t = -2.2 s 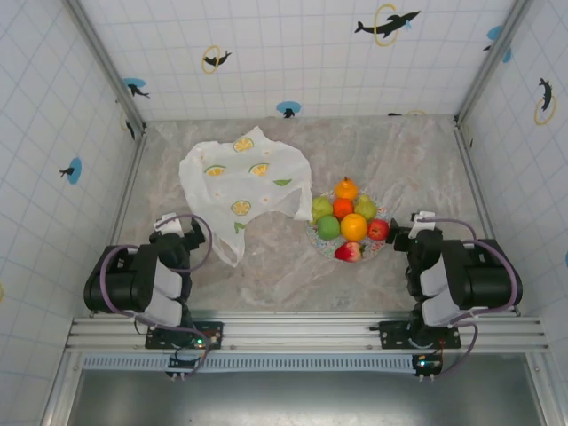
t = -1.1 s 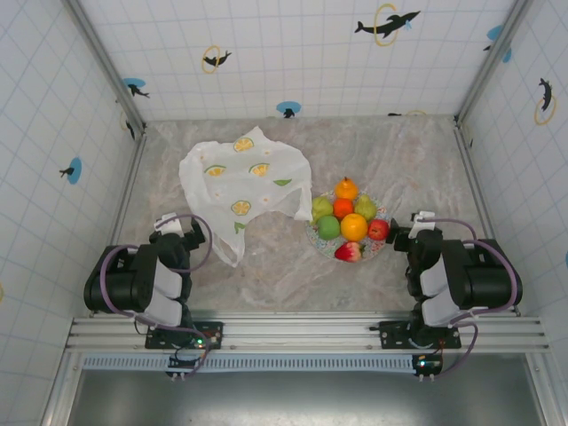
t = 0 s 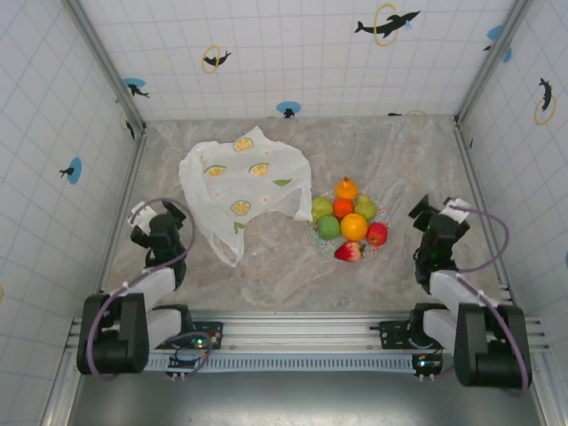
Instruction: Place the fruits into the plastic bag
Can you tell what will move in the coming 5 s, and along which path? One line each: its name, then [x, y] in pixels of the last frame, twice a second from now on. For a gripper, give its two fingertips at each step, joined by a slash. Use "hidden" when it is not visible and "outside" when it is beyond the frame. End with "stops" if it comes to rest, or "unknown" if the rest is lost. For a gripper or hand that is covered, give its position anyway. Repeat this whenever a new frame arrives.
white plastic bag with lemon print: [241, 184] [241, 184] [241, 184] [241, 184] [235, 179] [242, 185] [242, 190] [237, 197] [233, 209] [232, 210] [234, 206]
robot's left gripper: [139, 223]/[163, 202] [203, 192]/[231, 184] [235, 207]/[263, 217] [253, 198]/[272, 207] [261, 200]/[263, 201] [259, 185]/[259, 185] [258, 191]/[258, 191] [249, 207]/[249, 207] [240, 209]/[251, 211] [243, 214]/[257, 216] [252, 201]/[252, 201]
robot's right gripper: [426, 196]/[455, 213] [344, 192]/[376, 188] [309, 211]/[337, 198] [325, 211]/[354, 203] [329, 210]/[358, 205] [305, 226]/[331, 216] [283, 219]/[309, 207] [293, 198]/[294, 198] [292, 194]/[292, 194] [291, 192]/[291, 192] [298, 184]/[298, 184]

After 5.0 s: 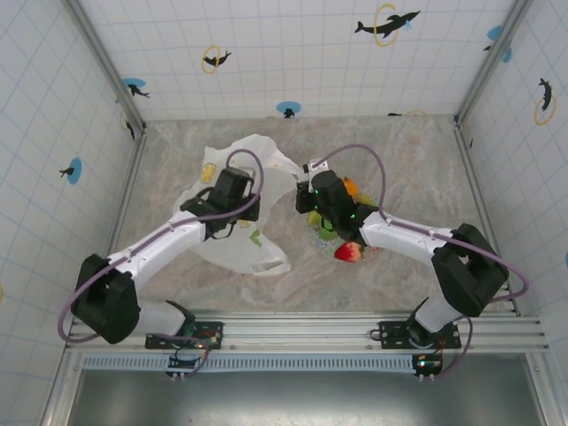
white plastic bag with lemon print: [234, 206] [240, 203] [241, 204] [242, 205] [243, 206] [243, 206] [243, 207] [248, 208] [252, 212] [254, 213] [259, 210]
red strawberry: [349, 252] [349, 252] [349, 252] [349, 252] [349, 252] [348, 252] [348, 251] [320, 244] [299, 241] [288, 237] [282, 226]
robot's left gripper: [252, 202]/[252, 202] [247, 191]/[247, 191] [249, 193]/[249, 193] [249, 194]/[249, 194] [250, 193]/[250, 193] [251, 195]/[251, 195] [252, 194]/[252, 194] [256, 197]/[256, 197] [259, 199]/[259, 199] [261, 200]/[261, 200] [266, 201]/[266, 201]
robot's right gripper: [298, 184]/[298, 184] [290, 196]/[311, 187] [316, 215]/[342, 206] [341, 249]/[368, 248] [342, 249]/[365, 254] [341, 249]/[359, 253] [342, 249]/[357, 251] [311, 242]/[325, 237] [291, 244]/[304, 233] [280, 241]/[293, 228] [273, 222]/[287, 211]

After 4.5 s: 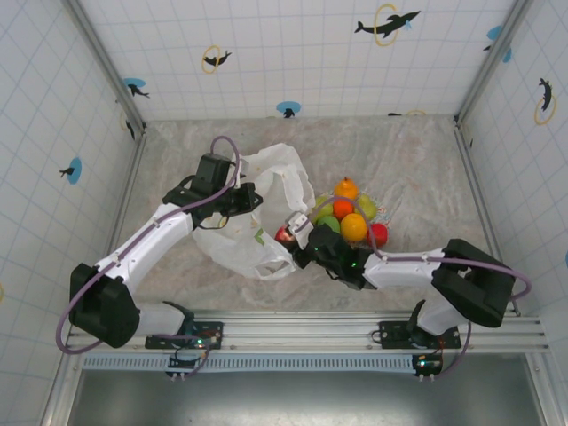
white plastic bag with lemon print: [254, 213] [259, 210] [264, 207] [261, 208] [257, 211] [255, 206] [254, 214] [253, 213] [253, 209] stops
red strawberry: [288, 237] [282, 226] [276, 215] [262, 217] [246, 221] [242, 220] [240, 226] [242, 227] stops
robot's left gripper: [261, 200]/[261, 200] [267, 200]/[267, 200] [275, 194]/[275, 194] [277, 194]/[277, 194] [265, 188]/[265, 188] [259, 182]/[259, 182] [260, 192]/[260, 192] stops
robot's right gripper: [280, 241]/[292, 228] [273, 221]/[287, 211] [272, 207]/[287, 206] [257, 212]/[271, 214] [257, 212]/[272, 213] [276, 215]/[292, 212] [298, 219]/[318, 210] [326, 220]/[352, 214] [368, 233]/[398, 233] [367, 233]/[393, 234] [368, 234]/[390, 235]

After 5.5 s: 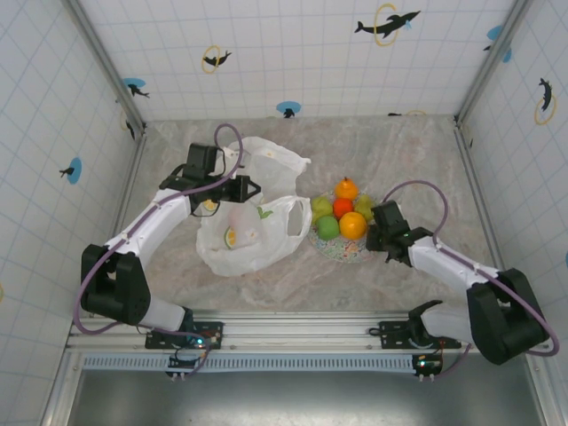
red strawberry: [244, 229] [244, 229] [247, 228] [247, 228] [243, 228] [235, 228] stops
red apple: hidden [351, 215] [307, 217] [285, 221] [274, 222] hidden hidden hidden hidden hidden hidden
robot's right gripper: [370, 235]/[388, 236] [343, 220]/[359, 217] [299, 224]/[311, 215] [278, 228]/[290, 222] [257, 222]/[270, 219] [247, 223]/[262, 222] [253, 217]/[271, 213] [282, 221]/[303, 213] [295, 226]/[316, 212] [318, 228]/[342, 215] [317, 230]/[339, 216]

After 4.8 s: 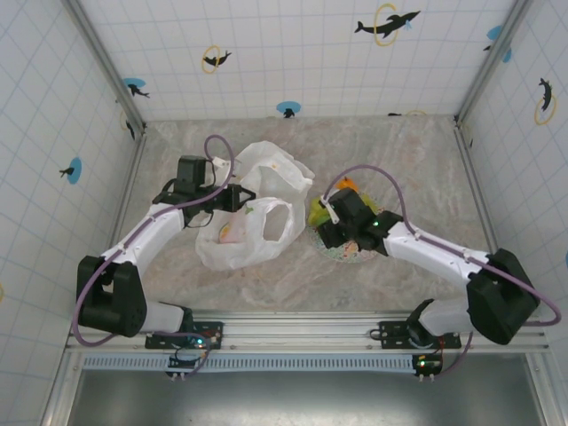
round green fruit: hidden hidden hidden hidden [320, 224] [290, 213] [273, 217] hidden hidden hidden hidden
robot's right gripper: [320, 231]/[343, 217] [315, 232]/[336, 218] [317, 239]/[335, 222] [318, 237]/[333, 224] [315, 227]/[331, 217] [278, 221]/[292, 213] [261, 221]/[277, 217] [250, 221]/[265, 223] [245, 221]/[262, 223] [249, 217]/[266, 218] [275, 223]/[295, 217]

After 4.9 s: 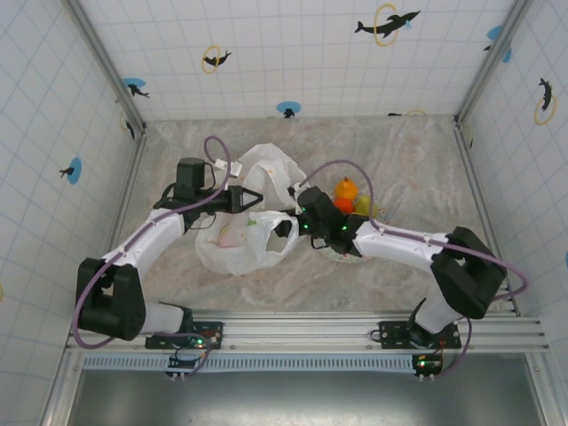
large yellow-orange orange: [355, 225] hidden [356, 226] hidden hidden [356, 226] [356, 221] [338, 212] [320, 212] [302, 215] [288, 222]
robot's right gripper: [269, 219]/[289, 215] [292, 225]/[312, 216] [323, 217]/[347, 209] [341, 222]/[373, 219] [340, 227]/[370, 225] [342, 228]/[366, 226] [345, 226]/[370, 224] [326, 215]/[349, 211] [307, 217]/[328, 211] [291, 220]/[310, 211] [271, 225]/[290, 218]

